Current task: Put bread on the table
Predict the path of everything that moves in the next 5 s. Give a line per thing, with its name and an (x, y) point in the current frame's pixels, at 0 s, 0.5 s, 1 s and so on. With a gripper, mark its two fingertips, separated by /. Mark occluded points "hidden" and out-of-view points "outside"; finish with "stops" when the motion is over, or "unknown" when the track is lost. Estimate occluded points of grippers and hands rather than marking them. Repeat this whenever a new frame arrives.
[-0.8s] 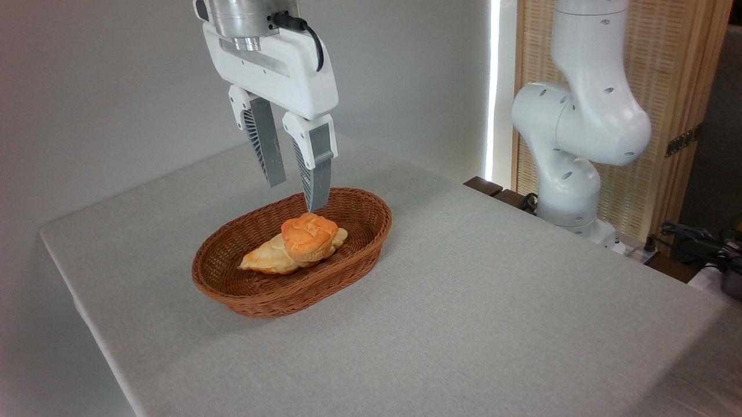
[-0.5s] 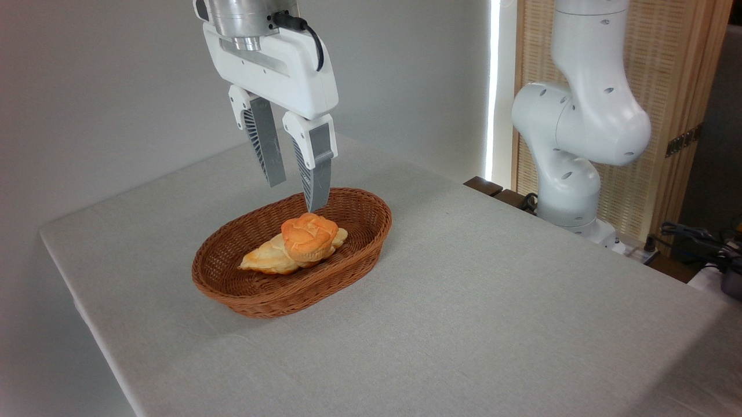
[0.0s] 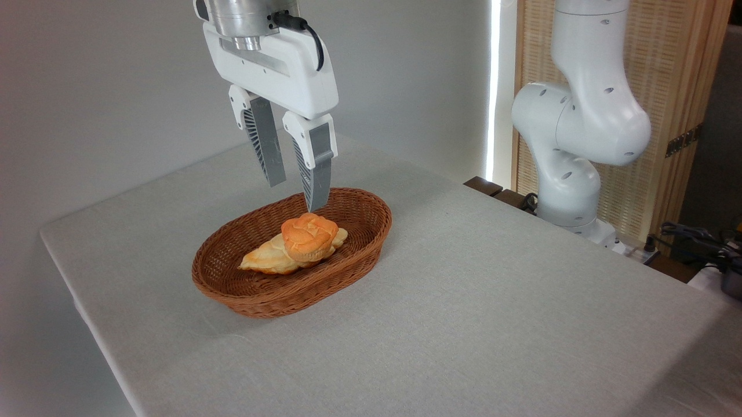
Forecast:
orange muffin: (310, 237) (310, 237) (310, 237) (310, 238) (311, 240) (312, 241) (313, 243) (308, 235) (314, 234) (320, 296) (318, 334)
robot gripper: (278, 184)/(317, 210) (286, 194)/(319, 220) (293, 204)/(321, 231) (296, 215)/(323, 244) (298, 222)/(322, 248) (300, 226)/(320, 247) (302, 231)/(318, 246) (298, 224)/(314, 237) (304, 220)/(322, 234) (309, 281)/(329, 297) (306, 319)/(327, 337)

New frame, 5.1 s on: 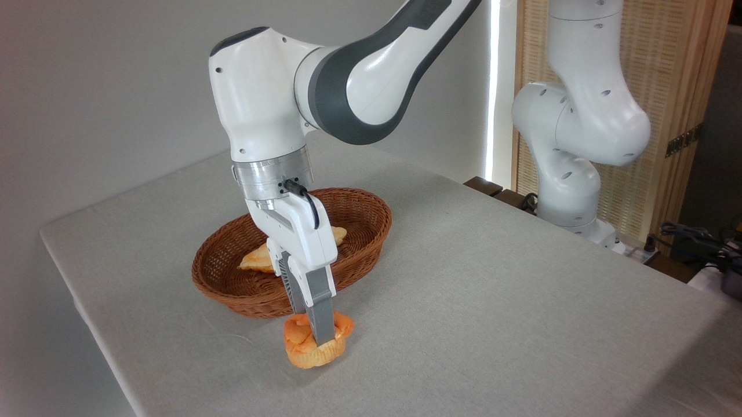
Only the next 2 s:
orange muffin: (318, 339) (314, 351) stops
robot gripper: (305, 324)/(326, 343) (300, 317)/(325, 343) (295, 279)/(325, 307) (290, 220)/(325, 246) (288, 184)/(326, 210)

